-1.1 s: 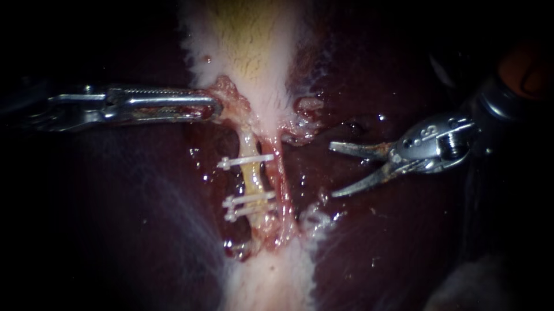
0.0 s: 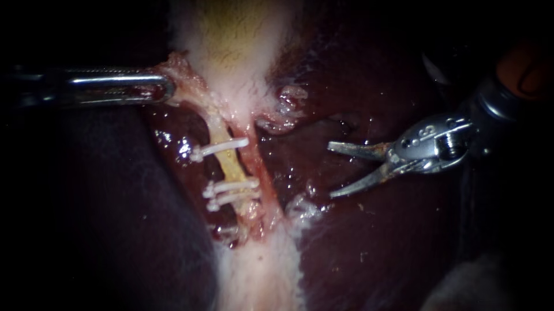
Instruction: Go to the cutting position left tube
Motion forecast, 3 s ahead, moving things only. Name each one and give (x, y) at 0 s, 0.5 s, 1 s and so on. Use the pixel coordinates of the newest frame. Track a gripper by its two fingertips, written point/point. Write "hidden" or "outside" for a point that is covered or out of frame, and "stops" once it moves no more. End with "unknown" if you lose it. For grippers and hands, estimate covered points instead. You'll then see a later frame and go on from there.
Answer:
yellowish tube with white clips: (232, 168) (232, 168) (232, 169) (231, 169) (227, 172) (218, 181) (210, 181)
right gripper: (328, 145)/(330, 195) (267, 161)/(267, 210) (235, 158)/(234, 206) (235, 150)/(215, 191) (209, 155)/(192, 199) (176, 175)/(177, 219) (162, 174)/(164, 218)

